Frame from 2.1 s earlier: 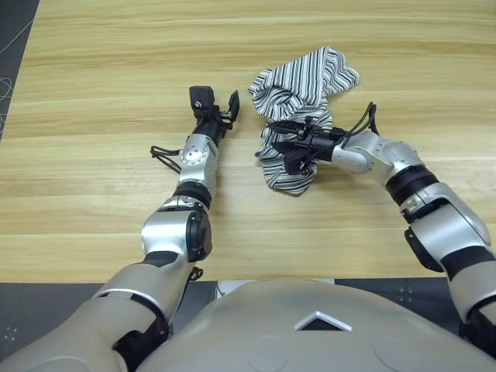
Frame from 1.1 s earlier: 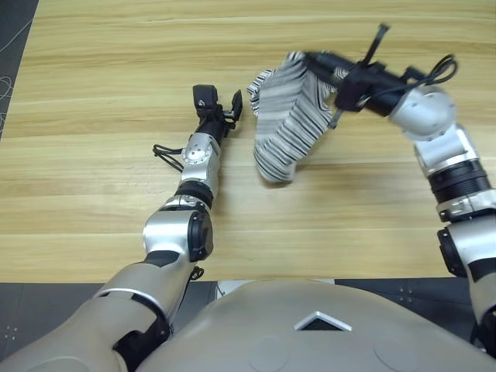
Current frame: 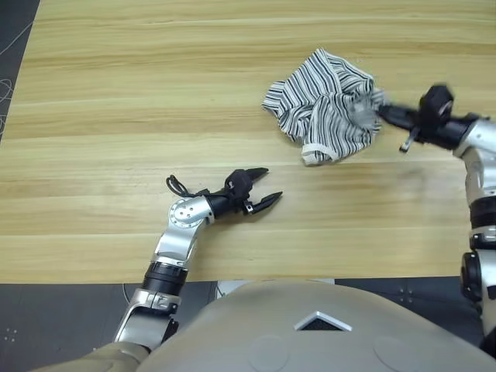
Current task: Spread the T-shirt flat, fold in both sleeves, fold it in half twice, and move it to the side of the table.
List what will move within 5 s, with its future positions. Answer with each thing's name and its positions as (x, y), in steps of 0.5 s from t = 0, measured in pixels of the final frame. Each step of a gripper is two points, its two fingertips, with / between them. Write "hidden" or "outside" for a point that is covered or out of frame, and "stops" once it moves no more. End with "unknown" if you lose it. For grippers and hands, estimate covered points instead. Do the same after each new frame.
black and white striped T-shirt: (326, 106) (329, 106) (329, 106) (329, 106) (329, 106) (332, 101) (335, 96) (340, 87) (356, 64) (363, 50) (358, 40)
left gripper: (269, 170)/(283, 192) (249, 178)/(266, 199) (248, 176)/(267, 197) (254, 175)/(273, 196) (257, 176)/(274, 197) (257, 172)/(275, 194) (258, 169)/(277, 190) (267, 163)/(285, 185) (305, 149)/(322, 172) (336, 135)/(353, 160) (328, 112)/(348, 137)
right gripper: (379, 108)/(377, 112) (388, 111)/(387, 117) (431, 53)/(422, 70) (345, 59)/(334, 86) (329, 88)/(322, 112) (341, 70)/(335, 88) (353, 52)/(349, 64) (363, 38)/(360, 45) outside outside outside

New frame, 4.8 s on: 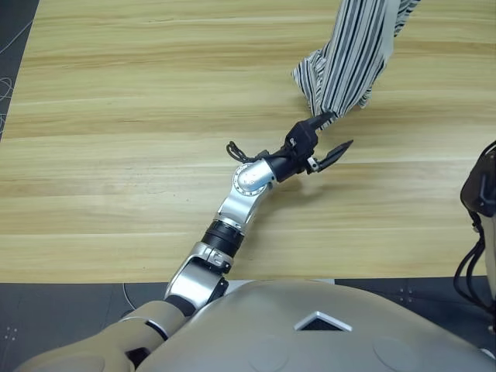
black and white striped T-shirt: (359, 42) (357, 37) (357, 39) (353, 40) (350, 41) (348, 42) (348, 43) (346, 49) (273, 27) hidden hidden
left gripper: (334, 114)/(353, 140) (319, 109)/(340, 133) (336, 86)/(358, 111) (319, 74)/(341, 97) (306, 79)/(324, 95) (299, 84)/(308, 91) (299, 84)/(305, 88) (309, 98)/(313, 103) outside outside outside

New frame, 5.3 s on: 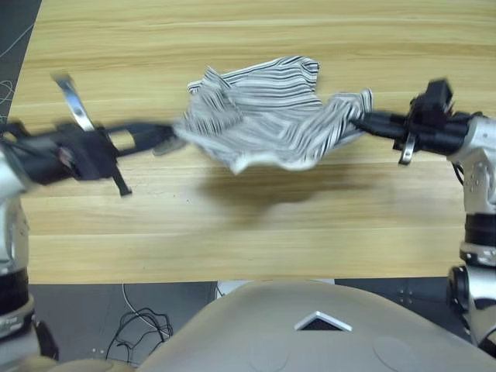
black and white striped T-shirt: (269, 118) (261, 172) (260, 172) (261, 172) (262, 172) (278, 177) (299, 184) (296, 183) (295, 183) (271, 176) (248, 172)
left gripper: (175, 126)/(175, 133) (199, 257)/(198, 264) (211, 254)/(209, 266) (235, 240)/(233, 255) (246, 210)/(245, 223) (250, 190)/(251, 203) (237, 178)/(239, 191) (204, 156)/(207, 169) (224, 142)/(226, 155) (205, 131)/(207, 145) (189, 131)/(189, 145)
right gripper: (353, 116)/(351, 122) (343, 197)/(342, 205) (351, 202)/(351, 214) (357, 197)/(359, 211) (350, 183)/(350, 196) (363, 191)/(363, 203) (388, 210)/(390, 222) (383, 198)/(387, 211) (377, 195)/(383, 208) (372, 200)/(375, 213) (369, 151)/(366, 165)

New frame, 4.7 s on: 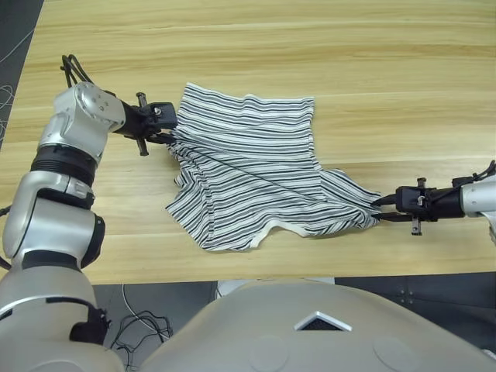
black and white striped T-shirt: (254, 172) (244, 173) (241, 168) (253, 161) (292, 139) (287, 164) (277, 167) (277, 167) (277, 167) (270, 170) (264, 176)
left gripper: (175, 126)/(176, 140) (198, 135)/(197, 149) (189, 124)/(191, 138) (225, 135)/(228, 152) (253, 168)/(254, 182) (249, 195)/(249, 208) (222, 153)/(230, 167) (166, 184)/(187, 204) (164, 186)/(188, 202) (161, 159)/(185, 183) (154, 169)/(174, 196)
right gripper: (370, 203)/(371, 215) (368, 117)/(362, 132) (302, 97)/(298, 111) (274, 89)/(271, 103) (278, 14)/(279, 30) (293, 7)/(286, 26) (301, 26)/(292, 45) (306, 87)/(298, 102) (317, 130)/(312, 145) (315, 208)/(314, 219) (332, 218)/(333, 229)

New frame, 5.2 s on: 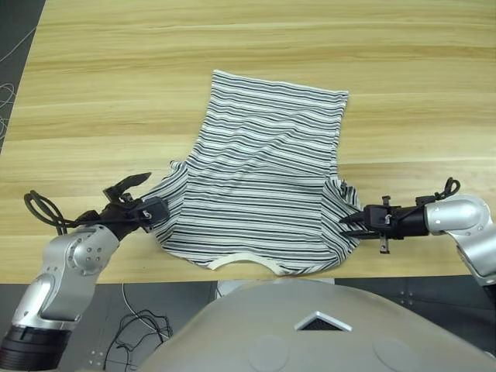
black and white striped T-shirt: (262, 178) (268, 181) (268, 181) (268, 181) (268, 181) (268, 181) (268, 181) (267, 181) (267, 181) (270, 181) (276, 179)
left gripper: (151, 173)/(170, 202) (161, 176)/(183, 205) (144, 167)/(177, 197) (148, 195)/(179, 212) (156, 195)/(177, 206) (152, 197)/(174, 207) (157, 199)/(171, 206) (161, 201)/(168, 204) (164, 198)/(169, 200) (184, 196)/(189, 199) (219, 203)/(223, 207)
right gripper: (339, 222)/(340, 233) (351, 209)/(351, 222) (347, 204)/(349, 218) (348, 203)/(349, 217) (349, 204)/(350, 218) (349, 204)/(350, 218) (350, 204)/(350, 218) (346, 205)/(346, 219) (341, 209)/(341, 223) (339, 209)/(340, 223) (336, 209)/(338, 223)

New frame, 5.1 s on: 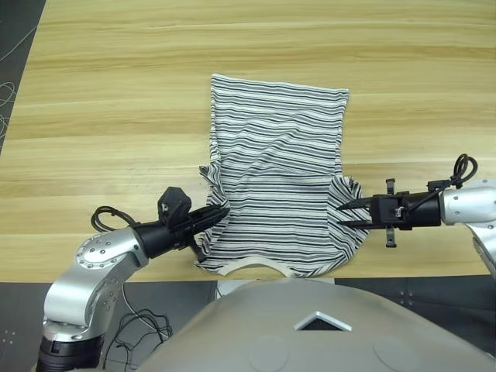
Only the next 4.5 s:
left gripper: (226, 205)/(230, 209) (230, 186)/(239, 200) (226, 167)/(240, 190) (203, 158)/(223, 174) (208, 163)/(228, 179) (209, 163)/(230, 180) (214, 159)/(234, 176) (217, 156)/(236, 174) stops
right gripper: (336, 208)/(337, 222) (350, 183)/(349, 197) (369, 165)/(365, 178) (382, 198)/(379, 209) (374, 211)/(371, 220) (374, 212)/(373, 217) (366, 207)/(364, 212) (340, 206)/(338, 211) (309, 210)/(308, 215) (292, 210)/(291, 217)

